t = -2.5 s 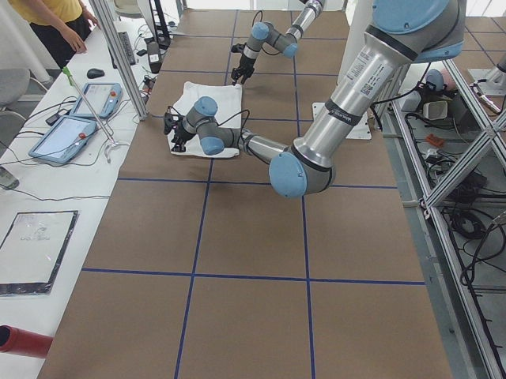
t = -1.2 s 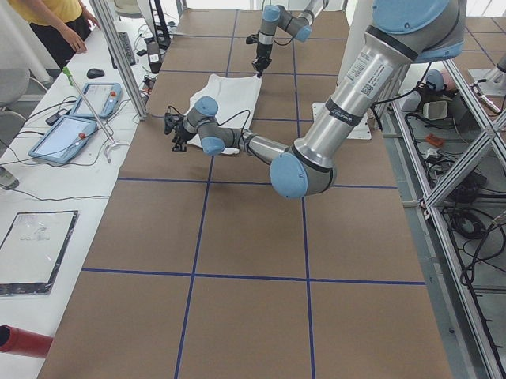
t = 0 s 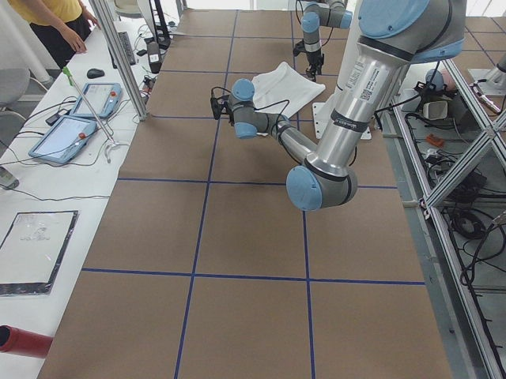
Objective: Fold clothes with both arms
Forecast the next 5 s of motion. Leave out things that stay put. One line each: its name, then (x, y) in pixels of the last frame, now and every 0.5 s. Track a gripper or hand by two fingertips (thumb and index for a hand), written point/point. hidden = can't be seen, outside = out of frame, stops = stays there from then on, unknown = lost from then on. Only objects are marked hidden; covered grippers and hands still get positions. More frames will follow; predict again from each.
white garment: (277, 98) (275, 98) (272, 98) (271, 99) (269, 100) (262, 103) (250, 108) (238, 113) (232, 115) stops
hand on the left: (84, 45)/(85, 52) (84, 45)/(85, 52) (84, 45)/(85, 52) (84, 45)/(85, 52) (84, 45)/(85, 52) (82, 45)/(83, 53) (79, 46)/(81, 53) (76, 46)/(78, 54) (60, 52)/(61, 60) (46, 58)/(45, 67) (44, 61)/(42, 70)
hand on the right: (90, 24)/(100, 28) (90, 24)/(100, 28) (90, 24)/(100, 28) (90, 24)/(100, 28) (90, 24)/(100, 28) (89, 24)/(99, 28) (88, 25)/(99, 28) (86, 26)/(99, 29) (79, 31)/(91, 33) (72, 34)/(81, 37) (67, 34)/(75, 37)
robot's left gripper: (231, 122)/(229, 113) (259, 128)/(254, 118) (268, 132)/(263, 123) (268, 134)/(263, 127) (263, 131)/(263, 131) (230, 130)/(230, 130) (189, 125)/(189, 125) (183, 127)/(181, 119) (188, 126)/(186, 116) stops
robot's right gripper: (314, 82)/(318, 76) (282, 81)/(292, 73) (267, 76)/(278, 70) (265, 76)/(275, 71) (264, 76)/(275, 71) (264, 76)/(275, 71) (262, 75)/(273, 70) (261, 78)/(272, 73) (267, 89)/(277, 83) (268, 97)/(277, 91) (271, 99)/(280, 93)

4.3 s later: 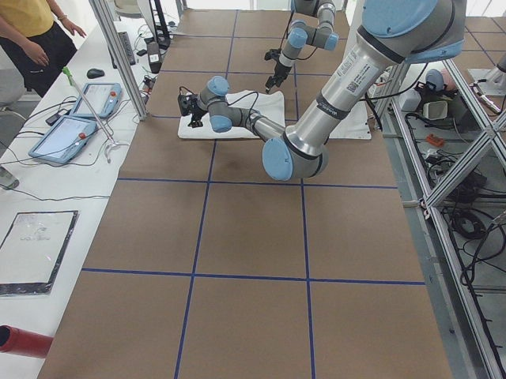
hand on the left: (47, 57)/(46, 66) (45, 60)/(43, 68) (43, 63)/(41, 71) (41, 64)/(39, 72) (38, 64)/(36, 73) (40, 62)/(39, 71) (42, 60)/(41, 69) outside outside outside outside
hand on the right: (74, 34)/(85, 36) (69, 34)/(78, 37) (65, 34)/(71, 38) (63, 35)/(68, 38) stops
robot's right gripper: (267, 94)/(277, 88) (270, 99)/(279, 93) (271, 98)/(279, 93) (271, 97)/(279, 92) (273, 98)/(281, 92) (275, 100)/(283, 94) (273, 100)/(281, 94) (274, 102)/(281, 98) (275, 101)/(278, 99) (276, 99)/(276, 99) (277, 97)/(277, 97)

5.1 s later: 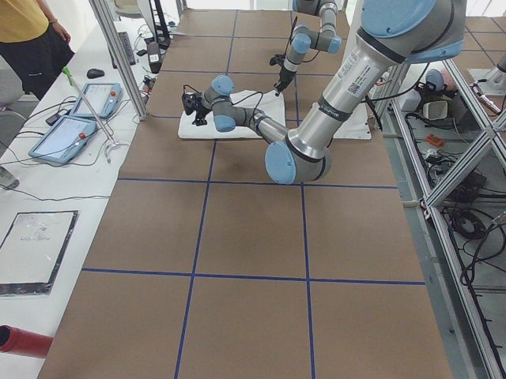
hand on the left: outside outside outside outside outside outside outside (46, 45)/(43, 53) (38, 64)/(37, 72) stops
robot's left gripper: (193, 124)/(191, 113) (194, 125)/(192, 115) (195, 126)/(192, 115) (195, 126)/(192, 115) (195, 126)/(192, 115) (196, 127)/(193, 116) (197, 127)/(194, 117) (197, 127)/(194, 117) (199, 130)/(196, 119) (201, 129)/(198, 118) (227, 123)/(223, 112)

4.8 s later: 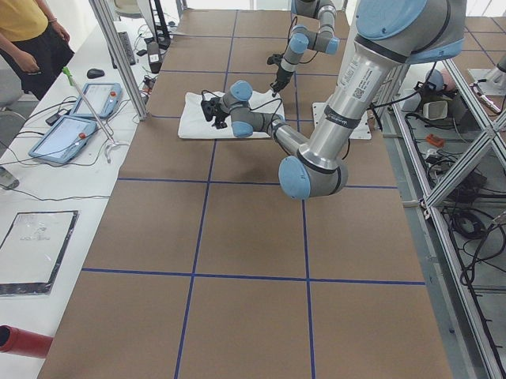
hand on the left: (36, 64)/(36, 73) (37, 64)/(36, 72) (37, 63)/(37, 72) (38, 63)/(37, 72) (37, 64)/(36, 72) (36, 64)/(36, 73) (35, 64)/(34, 73) (34, 64)/(32, 73) (39, 59)/(37, 67) (49, 51)/(48, 58) (57, 44)/(57, 50)
hand on the right: (62, 36)/(68, 41) (62, 36)/(68, 41) (62, 36)/(67, 41) (62, 36)/(67, 40) (61, 36)/(67, 41) (61, 36)/(66, 41) (60, 36)/(66, 41) (60, 36)/(65, 41) (63, 34)/(68, 39) (69, 31)/(73, 37) (74, 29)/(77, 34)
robot's left gripper: (213, 126)/(210, 115) (253, 121)/(248, 111) (279, 130)/(273, 121) (285, 136)/(279, 127) (287, 135)/(283, 130) (289, 126)/(288, 126) (299, 109)/(299, 109) (269, 100)/(269, 100) (238, 107)/(238, 107) (215, 115)/(215, 114) (191, 133)/(188, 119)
robot's right gripper: (273, 98)/(274, 97) (278, 95)/(279, 95) (279, 95)/(279, 95) (279, 95)/(279, 95) (279, 95)/(279, 95) (283, 95)/(283, 95) (291, 84)/(292, 84) (274, 76)/(275, 76) (248, 80)/(249, 80) (226, 90)/(227, 89) (203, 84)/(208, 81)

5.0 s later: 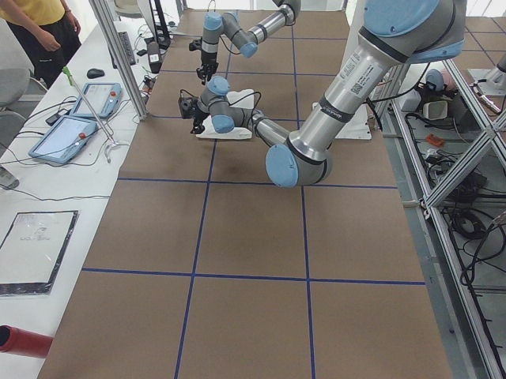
hand on the left: (58, 43)/(57, 50) (54, 48)/(55, 54) (51, 52)/(52, 58) (48, 57)/(50, 61) (50, 64)/(51, 69) (57, 58)/(58, 64) (67, 42)/(68, 49) (62, 52)/(63, 59) (56, 64)/(58, 71) (56, 69)/(57, 77) (62, 67)/(63, 77)
hand on the right: (74, 28)/(77, 34) (72, 32)/(76, 38) (71, 36)/(75, 41) (69, 39)/(74, 45) (64, 40)/(69, 46) (68, 34)/(73, 40) (78, 23)/(82, 29) (75, 30)/(79, 36) (71, 38)/(75, 43) (68, 42)/(73, 48) (65, 42)/(71, 48)
robot's left gripper: (192, 132)/(189, 119) (189, 133)/(187, 116) (189, 141)/(195, 124) (187, 162)/(200, 145) (192, 201)/(206, 182) (213, 216)/(225, 194) (220, 224)/(232, 201) stops
robot's right gripper: (205, 86)/(209, 84) (197, 67)/(206, 60) (210, 42)/(215, 36) (226, 14)/(227, 8) (240, 8)/(241, 3) (244, 9)/(244, 3) (249, 12)/(249, 6) stops

